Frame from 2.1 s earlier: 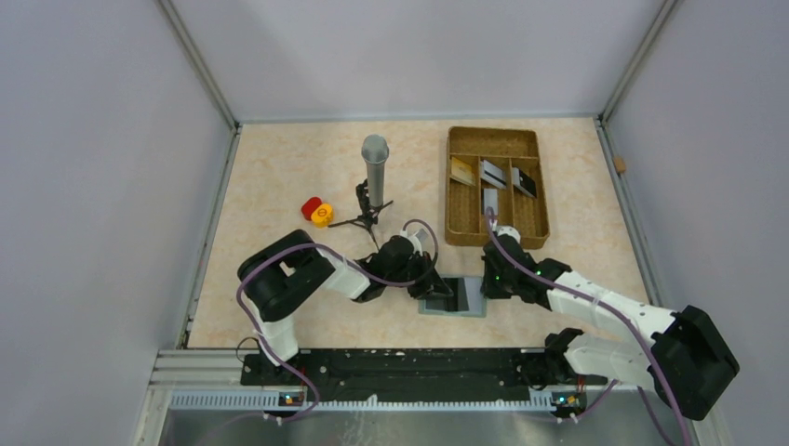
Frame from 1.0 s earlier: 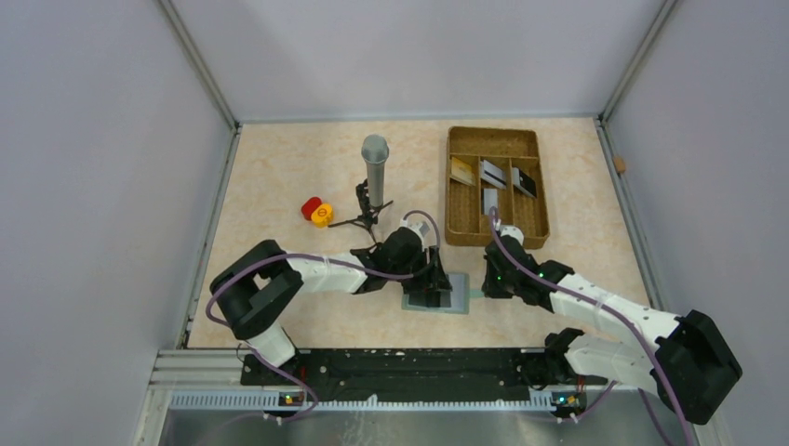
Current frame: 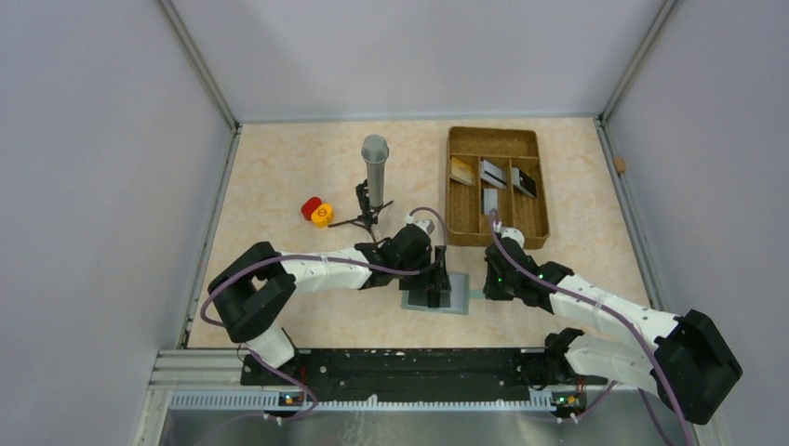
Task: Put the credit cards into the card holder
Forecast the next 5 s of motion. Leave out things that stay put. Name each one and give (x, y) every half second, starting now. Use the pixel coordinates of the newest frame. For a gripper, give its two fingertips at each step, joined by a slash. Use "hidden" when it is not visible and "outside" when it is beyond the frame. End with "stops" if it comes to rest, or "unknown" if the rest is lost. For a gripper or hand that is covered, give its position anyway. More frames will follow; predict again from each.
black credit card: (438, 292) (438, 292) (439, 292) (441, 292) (448, 293) (457, 295) (458, 294) (452, 290) hidden hidden hidden
robot's left gripper: (427, 287)/(450, 288) (439, 286)/(460, 286) (427, 282)/(450, 282) (432, 285)/(454, 284) (439, 286)/(460, 285) (451, 290)/(471, 289) (442, 283)/(464, 281) (394, 298)/(414, 293) (383, 296)/(402, 289) stops
robot's right gripper: (486, 289)/(486, 289) (486, 289)/(486, 289) (486, 290)/(486, 290) (486, 290)/(486, 290) (486, 290)/(486, 290) (486, 290)/(487, 290) (487, 280)/(488, 280) (456, 274)/(456, 274) (416, 291)/(416, 291) (415, 281)/(437, 273) (460, 284)/(479, 282)

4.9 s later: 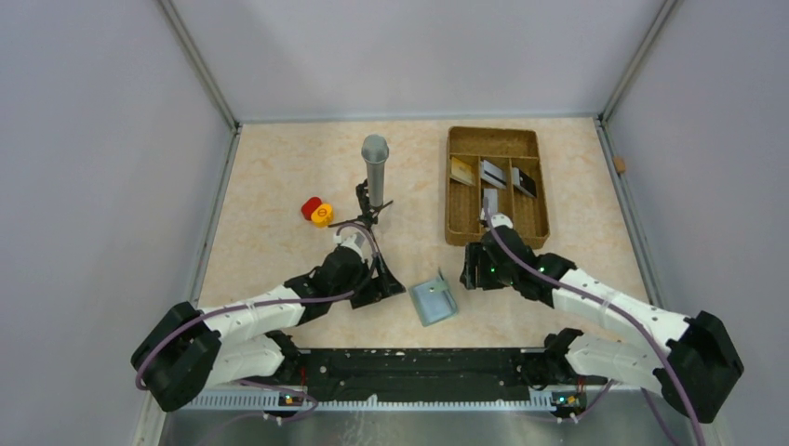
green card holder: (434, 301) (432, 302) (430, 303) (430, 304) (428, 290) (430, 240) hidden hidden hidden (397, 272) (407, 304)
robot's left gripper: (381, 297)/(404, 289) (394, 294)/(416, 287) (410, 296)/(423, 294) (416, 297)/(421, 296) (393, 282)/(419, 278) (396, 232)/(420, 223) (396, 250)/(418, 235) (398, 247)/(411, 236) (397, 249)/(398, 248) (384, 263)/(386, 262) (401, 294)/(402, 294)
robot's right gripper: (462, 278)/(481, 276) (432, 299)/(453, 293) (432, 303)/(449, 300) (433, 304)/(442, 304) (439, 291)/(440, 291) (433, 244)/(434, 243) (422, 256)/(423, 255) (409, 258)/(410, 258) (398, 278)/(418, 260) (423, 265)/(445, 252) (423, 305)/(430, 299)

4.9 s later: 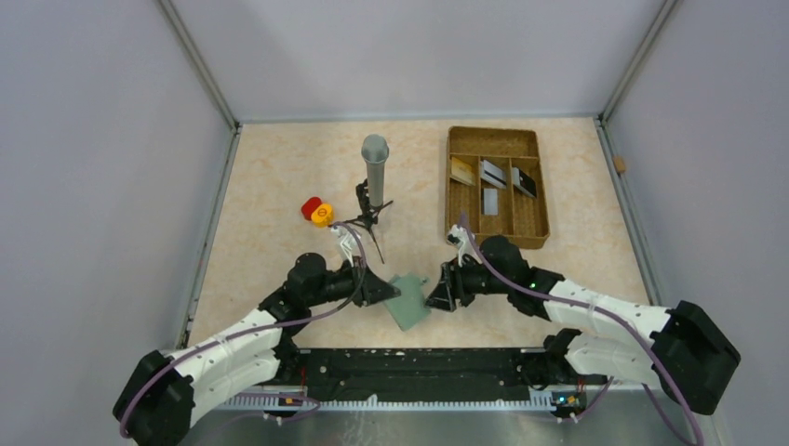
green card holder: (407, 302) (409, 315) stops
robot's left gripper: (398, 290)/(399, 290) (403, 301)/(404, 302) (403, 307)/(407, 307) stops
robot's right gripper: (424, 301)/(434, 294) (421, 309)/(421, 308) (413, 312)/(414, 312) (426, 295)/(437, 288) (431, 301)/(438, 298) (429, 296)/(429, 295) (425, 297)/(426, 296) (424, 299)/(424, 299) (419, 312)/(419, 312) (413, 314)/(413, 314) (417, 310)/(419, 307)

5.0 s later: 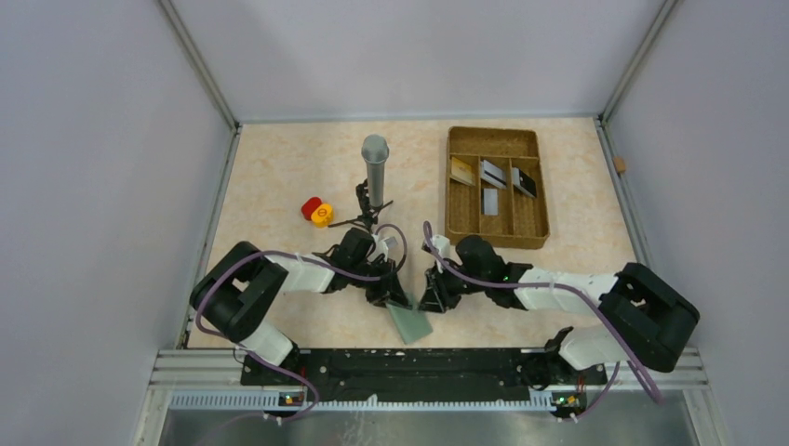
robot's right gripper: (417, 307)/(421, 302) (415, 306)/(422, 298) (414, 304)/(419, 299) (416, 304)/(419, 300) (417, 301)/(420, 298) (417, 301)/(418, 301) (415, 311)/(415, 311) (414, 312)/(414, 312) (414, 314)/(414, 313) (413, 320)/(414, 320) (416, 301)/(427, 292)

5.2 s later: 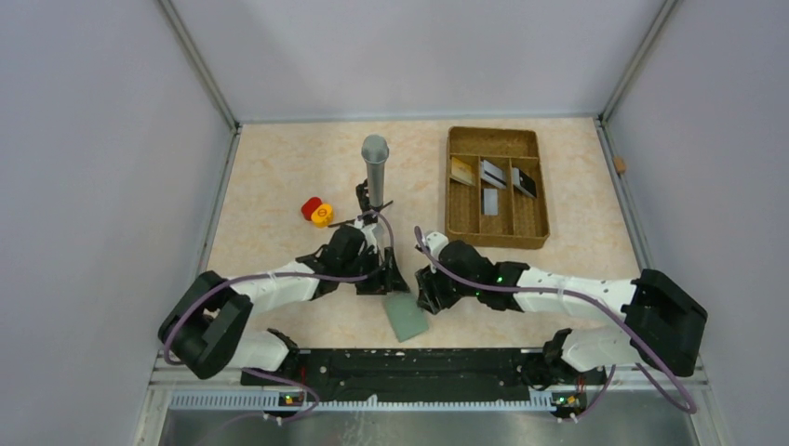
robot's left gripper: (387, 291)/(407, 288) (370, 306)/(390, 301) (384, 312)/(402, 307) (388, 310)/(404, 306) (388, 310)/(404, 306) (388, 310)/(404, 306) (388, 310)/(404, 306) (390, 310)/(396, 308) stops
robot's right gripper: (418, 302)/(430, 293) (413, 300)/(425, 292) (420, 300)/(426, 297) (423, 301)/(427, 299) (425, 301)/(428, 300) (425, 303)/(425, 303) (414, 310)/(414, 310) (409, 312)/(409, 312) stops

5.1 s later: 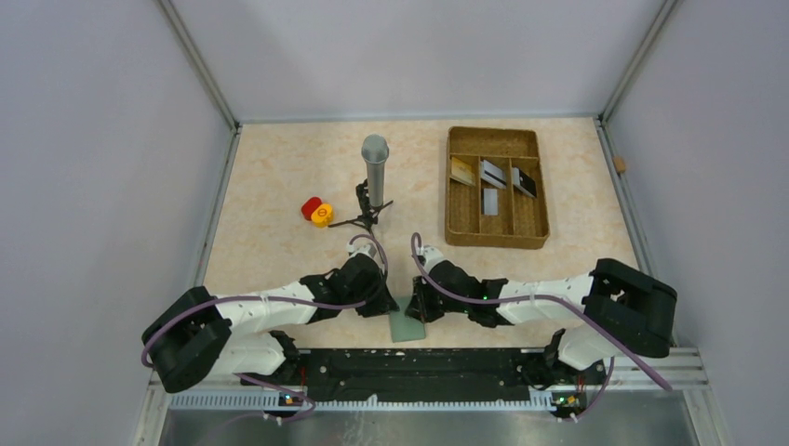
green card holder: (407, 318) (407, 318) (407, 318) (407, 318) (407, 318) (407, 316) (410, 313) (412, 312) (413, 309) (413, 293) (413, 283)
robot's left gripper: (390, 309)/(396, 308) (390, 309)/(396, 308) (391, 309)/(397, 307) (391, 308)/(397, 307) (392, 308)/(397, 307) (395, 305)/(400, 305) (399, 302)/(404, 303) (401, 303)/(405, 304) (402, 303)/(407, 304) (397, 299)/(412, 301) (362, 285)/(390, 280)
robot's right gripper: (406, 312)/(406, 312) (410, 321)/(410, 321) (411, 320)/(411, 320) (409, 323)/(409, 323) (410, 322)/(410, 322) (412, 322)/(412, 322) (415, 318)/(415, 318) (417, 317)/(417, 317) (419, 316)/(420, 316) (417, 303)/(419, 303) (437, 268)/(455, 266)

